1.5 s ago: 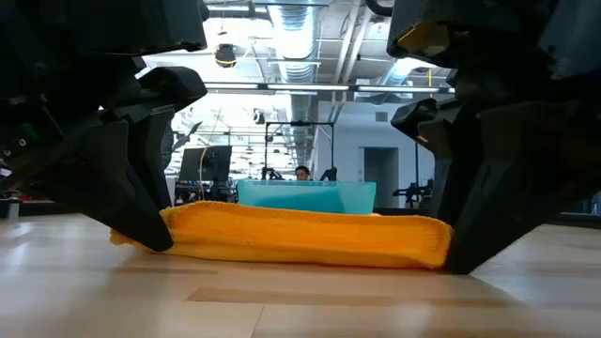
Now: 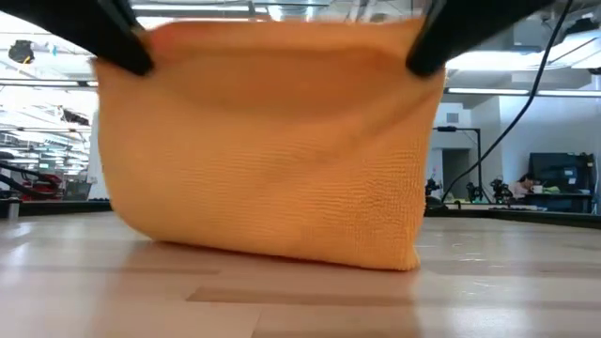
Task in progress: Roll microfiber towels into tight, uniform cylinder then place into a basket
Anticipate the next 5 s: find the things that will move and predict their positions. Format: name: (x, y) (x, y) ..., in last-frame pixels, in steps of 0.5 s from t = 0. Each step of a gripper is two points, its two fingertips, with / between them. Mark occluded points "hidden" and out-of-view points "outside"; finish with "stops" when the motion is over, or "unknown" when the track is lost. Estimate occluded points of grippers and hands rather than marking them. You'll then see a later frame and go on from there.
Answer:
orange microfiber towel: (269, 143) (273, 172) (277, 201) (278, 207) (279, 214) (280, 219) (281, 223) (282, 225) (282, 225) (293, 228) (327, 228)
robot's left gripper: (150, 63)/(149, 64) (210, 126)/(210, 127) (231, 151)/(231, 152) (233, 166)/(233, 171) (216, 169)/(212, 183) (210, 169)/(205, 183) (212, 170)/(207, 184) (229, 181)/(223, 196) (233, 205)/(225, 221) (220, 221)/(211, 237) (191, 197)/(178, 213)
robot's right gripper: (416, 66)/(415, 66) (394, 156)/(394, 156) (397, 190)/(397, 190) (395, 192)/(395, 191) (385, 193)/(386, 191) (383, 195)/(386, 189) (415, 144)/(418, 139) (373, 171)/(367, 162) (341, 197)/(341, 192) (387, 270)/(386, 267) (418, 260)/(417, 258)

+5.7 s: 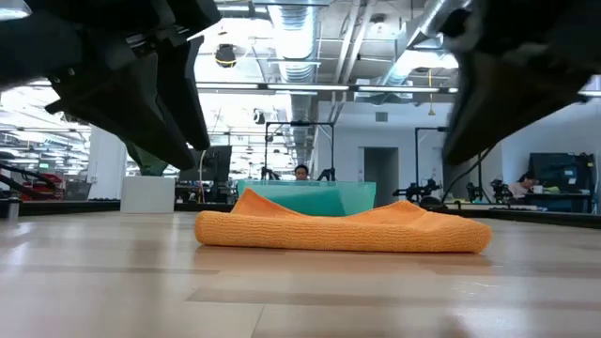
robot's left gripper: (204, 145)/(190, 162) (239, 143)/(225, 160) (235, 156)/(219, 173) (235, 156)/(219, 173) (233, 156)/(218, 172) (217, 172)/(199, 191) (234, 190)/(222, 208) (237, 208)/(223, 225) (244, 199)/(232, 216) (232, 229)/(220, 249) (221, 251)/(219, 254)
robot's right gripper: (447, 166)/(444, 162) (547, 130)/(545, 128) (561, 132)/(560, 131) (541, 124)/(538, 124) (516, 127)/(507, 127) (456, 98)/(448, 99) (506, 118)/(491, 117) (489, 163)/(462, 153) (481, 187)/(452, 172) (458, 263)/(436, 236) (437, 255)/(436, 253)

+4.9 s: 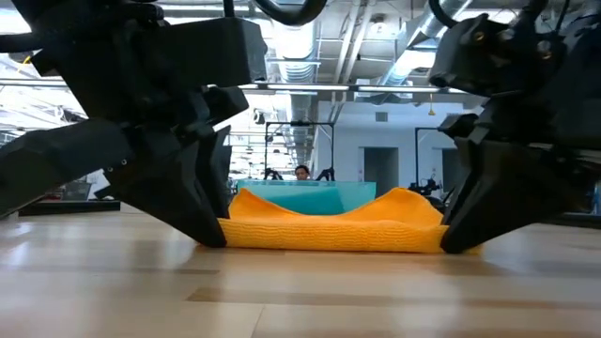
orange microfiber towel: (342, 228) (342, 233) (357, 205) (360, 208) (365, 213) (378, 220) (381, 208) (380, 213) (376, 225) stops
robot's left gripper: (222, 247)/(216, 256) (206, 240)/(205, 241) (195, 190)/(194, 190) (226, 199)/(227, 199) (249, 212)/(249, 212) (255, 245)/(256, 245) (256, 245)/(257, 245) (257, 245)/(258, 245) (257, 245)/(258, 245) (256, 244)/(259, 246) (259, 238)/(262, 241)
robot's right gripper: (442, 258)/(437, 251) (457, 251)/(456, 250) (491, 185)/(489, 185) (444, 194)/(442, 194) (437, 196)/(437, 196) (453, 217)/(449, 216) (449, 172)/(436, 169) (385, 159)/(382, 154) (408, 219)/(407, 214) (427, 235)/(423, 230) (439, 242)/(435, 237)

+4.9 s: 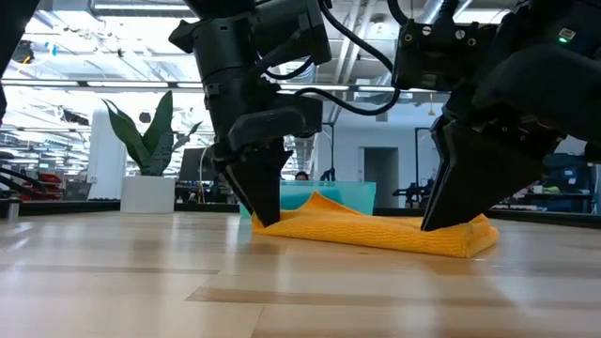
robot's left gripper: (257, 243)/(262, 247) (263, 169)/(264, 170) (301, 155)/(297, 159) (308, 193)/(308, 196) (292, 208)/(292, 214) (282, 235)/(285, 243) (249, 245)/(255, 253) (246, 247)/(253, 254) (247, 247)/(253, 254) (240, 254)/(249, 259) (240, 254)/(249, 259)
robot's right gripper: (438, 241)/(434, 236) (444, 244)/(439, 239) (443, 244)/(439, 239) (443, 244)/(439, 239) (443, 244)/(439, 239) (445, 244)/(441, 239) (458, 249)/(451, 238) (457, 237)/(449, 226) (483, 163)/(472, 156) (527, 149)/(504, 137) (496, 226)/(464, 197)

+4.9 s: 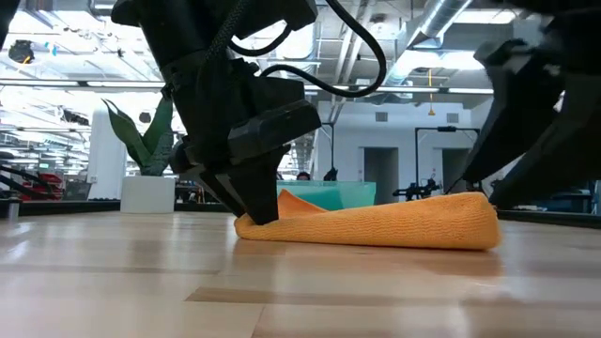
orange microfiber towel: (371, 222) (366, 226) (363, 226) (356, 224) (356, 224) (356, 224) (358, 226) (356, 227) (357, 229) (372, 228) (375, 229)
robot's left gripper: (240, 254)/(249, 259) (240, 253)/(249, 259) (245, 227)/(249, 235) (202, 94)/(199, 104) (199, 46)/(190, 58) (251, 165)/(234, 195) (263, 215)/(253, 244) (255, 235)/(249, 252) (227, 237)/(225, 239) (188, 212)/(187, 212) (221, 239)/(221, 240)
robot's right gripper: (496, 206)/(466, 179) (470, 254)/(448, 227) (466, 261)/(461, 254) (466, 262)/(462, 257) (465, 263)/(463, 259) (465, 262)/(462, 259) (465, 262)/(462, 259) (470, 263)/(468, 261) (502, 266)/(497, 263) (588, 264)/(572, 262) (592, 260)/(577, 259)

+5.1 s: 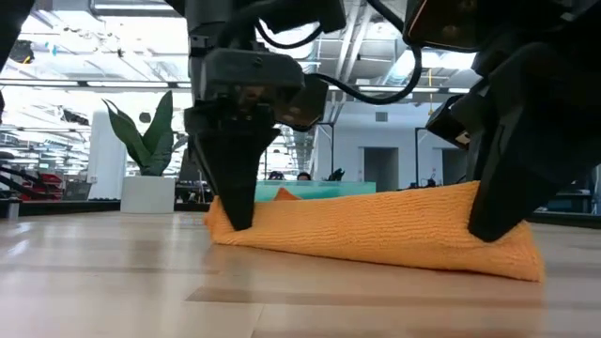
orange microfiber towel: (375, 229) (367, 222) (359, 216) (351, 214) (345, 226) (345, 227) (346, 223) (347, 217) (345, 223) (348, 226) (342, 230)
robot's left gripper: (228, 238)/(228, 238) (220, 238)/(221, 239) (221, 239)/(222, 240) (223, 239)/(223, 240) (224, 239)/(224, 239) (224, 239)/(225, 240) (223, 235)/(222, 239) (224, 120)/(223, 121) (261, 157)/(255, 163) (277, 215)/(278, 219) (254, 232)/(257, 233)
robot's right gripper: (582, 257)/(567, 256) outside (462, 130)/(440, 131) (405, 182)/(401, 177) (441, 220)/(434, 217) (449, 238)/(443, 233) (461, 267)/(454, 259) (462, 268)/(455, 261) (461, 269)/(454, 262) (461, 269)/(454, 262) (457, 266)/(448, 257)

